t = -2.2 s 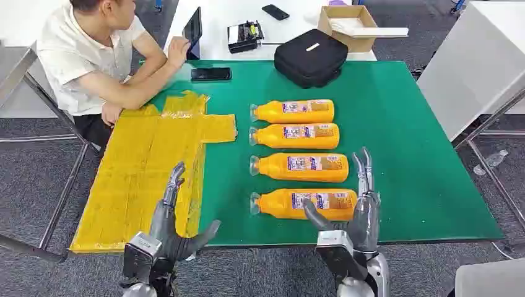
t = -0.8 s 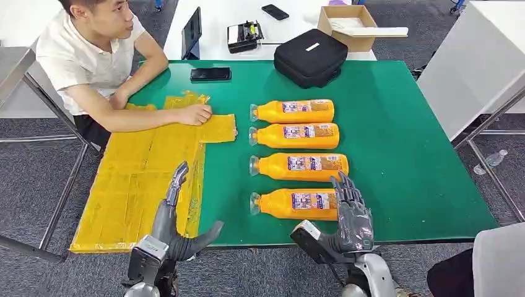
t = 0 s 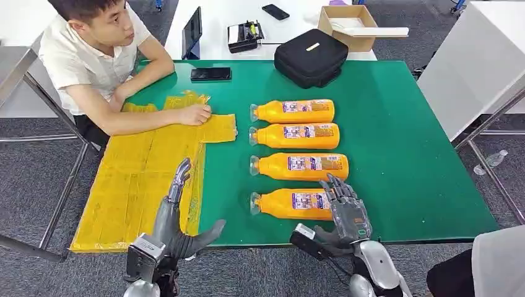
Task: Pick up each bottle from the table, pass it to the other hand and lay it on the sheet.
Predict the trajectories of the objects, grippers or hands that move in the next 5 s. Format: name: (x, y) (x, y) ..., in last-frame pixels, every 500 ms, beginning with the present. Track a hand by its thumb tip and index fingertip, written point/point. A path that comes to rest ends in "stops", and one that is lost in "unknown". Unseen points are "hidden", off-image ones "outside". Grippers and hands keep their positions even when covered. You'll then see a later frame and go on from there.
orange detergent bottle: (305, 203) (305, 203) (306, 202) (306, 200) (306, 201) (307, 201) (304, 200) (291, 189) (278, 179) (253, 173) (235, 176)
left robot hand: (224, 221)/(189, 159) (227, 222)/(194, 159) (228, 222)/(195, 159) (227, 222)/(195, 160) (220, 218)/(189, 163) (214, 214)/(184, 166) (211, 211)/(182, 169) (218, 215)/(194, 172) (225, 218)/(207, 175) (233, 219)/(215, 178) (235, 213)/(214, 173)
right robot hand: (316, 227)/(321, 181) (317, 228)/(322, 181) (319, 224)/(323, 183) (322, 220)/(325, 185) (326, 223)/(327, 188) (331, 225)/(330, 191) (331, 226)/(328, 191) (313, 217)/(314, 180) (294, 209)/(299, 169) (272, 202)/(278, 162) (258, 205)/(261, 165)

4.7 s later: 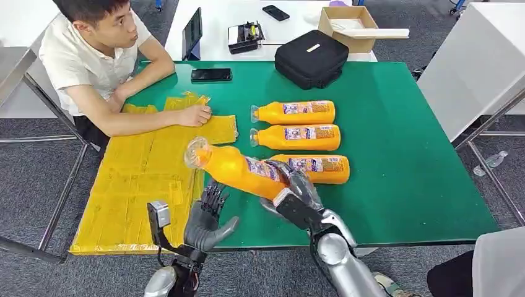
orange detergent bottle: (240, 171) (231, 179) (222, 187) (210, 192) (207, 192) (195, 189) (190, 185) (171, 185) (166, 183) (169, 180) (173, 177)
left robot hand: (237, 218)/(217, 180) (233, 209)/(212, 169) (230, 200)/(208, 158) (225, 198)/(207, 154) (223, 196)/(217, 166) (215, 191)/(203, 167) (215, 190)/(197, 163) (187, 203)/(185, 162) (180, 201)/(185, 163) (185, 197)/(189, 161) (189, 193)/(194, 160)
right robot hand: (262, 200)/(267, 161) (254, 208)/(258, 167) (246, 215)/(248, 174) (236, 223)/(237, 180) (231, 223)/(234, 180) (230, 240)/(238, 180) (231, 241)/(242, 185) (271, 217)/(294, 162) (273, 213)/(296, 161) (271, 212)/(294, 161) (268, 211)/(291, 160)
human hand holding white controller: outside outside outside outside outside outside outside (500, 100)/(488, 117) (451, 117)/(444, 133) (448, 121)/(441, 136) (445, 126)/(438, 138)

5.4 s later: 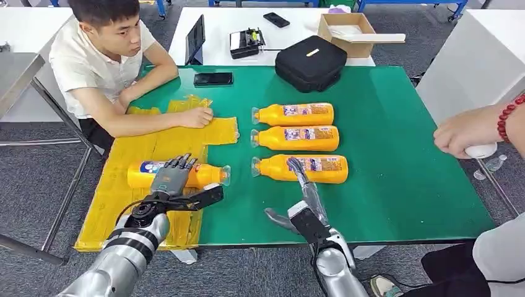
orange detergent bottle: (176, 175) (176, 175) (176, 175) (181, 182) (184, 183) (184, 181) (184, 181) (181, 163) (177, 132) (172, 102) (171, 103)
orange detergent bottle: (300, 167) (300, 167) (300, 167) (300, 167) (300, 167) (300, 167) (305, 183) (308, 193) stops
left robot hand: (193, 190)/(197, 158) (194, 189)/(197, 159) (195, 188)/(198, 161) (213, 203)/(220, 164) (235, 205)/(248, 158) (248, 203)/(260, 154) (243, 209)/(230, 151) (237, 212)/(208, 151) (235, 213)/(207, 156) (234, 214)/(205, 160) (239, 214)/(212, 159)
right robot hand: (266, 211)/(289, 160) (265, 209)/(288, 158) (265, 207)/(287, 157) (272, 217)/(294, 168) (279, 222)/(303, 174) (282, 220)/(310, 170) (298, 212)/(331, 165) (312, 208)/(348, 164) (318, 206)/(355, 165) (323, 205)/(363, 167) (322, 199)/(357, 161)
human hand (seated man's right) on the left: (208, 109)/(213, 114) (208, 110)/(213, 115) (208, 111)/(213, 116) (207, 109)/(212, 114) (208, 107)/(213, 111) (245, 137)/(247, 146) (272, 171)/(272, 186) (253, 161)/(252, 176) (220, 127)/(215, 143) (187, 94)/(179, 110) (143, 35)/(149, 40)
human hand (seated man's left) on the right: (125, 108)/(117, 118) (125, 109)/(117, 119) (125, 110)/(117, 120) (124, 108)/(116, 118) (122, 106)/(115, 116) (122, 109)/(112, 120) (122, 112)/(112, 124) (118, 111)/(108, 123) (111, 107)/(100, 117) (103, 103)/(92, 112) (113, 107)/(103, 119)

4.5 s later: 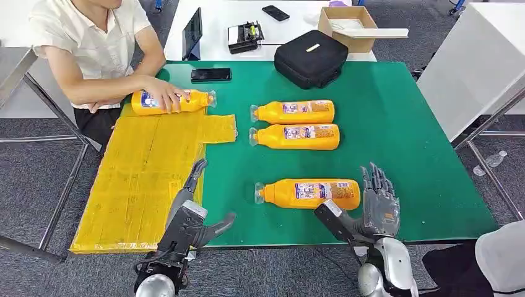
orange detergent bottle: (308, 193) (308, 193) (308, 193) (309, 192) (309, 190) (311, 188) (315, 184) (308, 179) (287, 169) (267, 159) (243, 165)
left robot hand: (234, 214)/(205, 160) (239, 214)/(212, 159) (241, 216)/(215, 158) (242, 216)/(217, 159) (243, 217)/(219, 160) (244, 217)/(221, 161) (244, 217)/(221, 161) (241, 217)/(218, 164) (232, 216)/(208, 171) (223, 214)/(198, 178) (221, 209)/(193, 173)
right robot hand: (323, 205)/(363, 167) (322, 199)/(357, 161) (313, 203)/(340, 167) (311, 204)/(334, 168) (309, 206)/(328, 169) (311, 205)/(326, 170) (318, 202)/(329, 171) (315, 199)/(324, 167) (297, 193)/(306, 160) (279, 187)/(289, 152) (259, 193)/(267, 157)
human hand (seated man's right) on the left: (187, 94)/(179, 110) (143, 35)/(149, 40) (134, 43)/(139, 44) (134, 45)/(141, 47) (135, 47)/(143, 49) stops
human hand (seated man's left) on the right: (103, 103)/(92, 112) (113, 107)/(103, 119) (113, 106)/(101, 119) (115, 107)/(104, 120) (116, 108)/(107, 121) stops

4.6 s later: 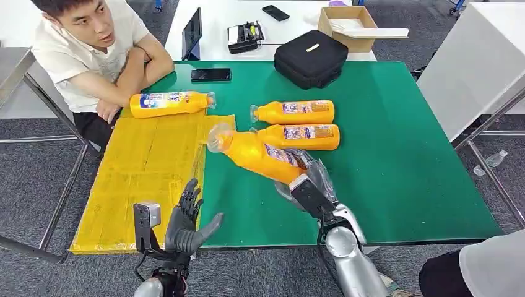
orange detergent bottle: (262, 157) (238, 167) (213, 178) (199, 182) (198, 179) (199, 176) (183, 173) (161, 179) (159, 187) (165, 186) (167, 182)
left robot hand: (221, 214)/(196, 180) (221, 207)/(193, 171) (220, 200)/(189, 162) (215, 191)/(189, 156) (215, 189)/(188, 157) (219, 188)/(184, 159) (204, 192)/(182, 152) (182, 199)/(179, 157) (179, 207)/(182, 171) (189, 203)/(191, 169) (197, 198)/(199, 164)
right robot hand: (276, 185)/(285, 150) (255, 195)/(263, 159) (235, 205)/(240, 167) (221, 208)/(226, 171) (218, 215)/(226, 166) (226, 221)/(239, 170) (264, 209)/(288, 161) (300, 188)/(333, 144) (310, 181)/(344, 139) (306, 182)/(340, 142) (302, 180)/(334, 140)
human hand (seated man's right) on the left: (135, 49)/(144, 52) (135, 49)/(144, 52) (135, 49)/(144, 52) (135, 49)/(144, 52) (135, 49)/(144, 52) (135, 49)/(144, 52) (135, 49)/(144, 52) (135, 49)/(144, 52) (137, 50)/(145, 53) (141, 53)/(149, 56) (144, 56)/(153, 59)
human hand (seated man's left) on the right: (117, 109)/(109, 122) (117, 109)/(109, 122) (117, 109)/(109, 122) (117, 109)/(109, 122) (117, 109)/(109, 122) (117, 109)/(109, 122) (117, 109)/(109, 122) (117, 109)/(109, 122) (120, 111)/(112, 124) (124, 112)/(116, 126) (127, 114)/(120, 127)
human hand holding white controller: outside outside outside outside outside outside (501, 112)/(492, 129) (483, 117)/(476, 133) (471, 119)/(464, 136) (470, 122)/(464, 138) (489, 109)/(483, 124)

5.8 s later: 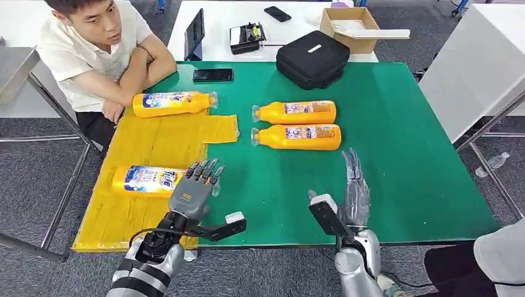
orange detergent bottle: (163, 181) (163, 181) (163, 181) (163, 181) (163, 181) (170, 140) (175, 128) stops
orange detergent bottle: (296, 136) (296, 136) (301, 139) (317, 168) (320, 173) (320, 173) (325, 169) (316, 171) (296, 175) (255, 172) (238, 176)
left robot hand: (208, 210)/(224, 167) (233, 218)/(237, 168) (254, 226)/(249, 170) (252, 223)/(245, 167) (253, 222)/(245, 166) (254, 222)/(247, 167) (256, 223)/(248, 168) (250, 219)/(234, 169) (244, 215)/(219, 170) stops
right robot hand: (311, 191)/(343, 152) (323, 193)/(353, 155) (331, 194)/(361, 159) (327, 192)/(354, 159) (317, 192)/(334, 154) (316, 189)/(330, 149) (327, 185)/(337, 153) (323, 193)/(331, 162) (308, 201)/(314, 167) (271, 197)/(273, 161) (255, 199)/(257, 162)
human hand (seated man's right) on the left: (139, 49)/(147, 53) (207, 92)/(208, 99) (268, 132)/(262, 144) (287, 164)/(280, 174) (216, 160)/(207, 181) (185, 123)/(183, 140) (147, 72)/(153, 80) (135, 58)/(142, 63) (133, 54)/(140, 58) (135, 50)/(143, 53) (135, 50)/(142, 53)

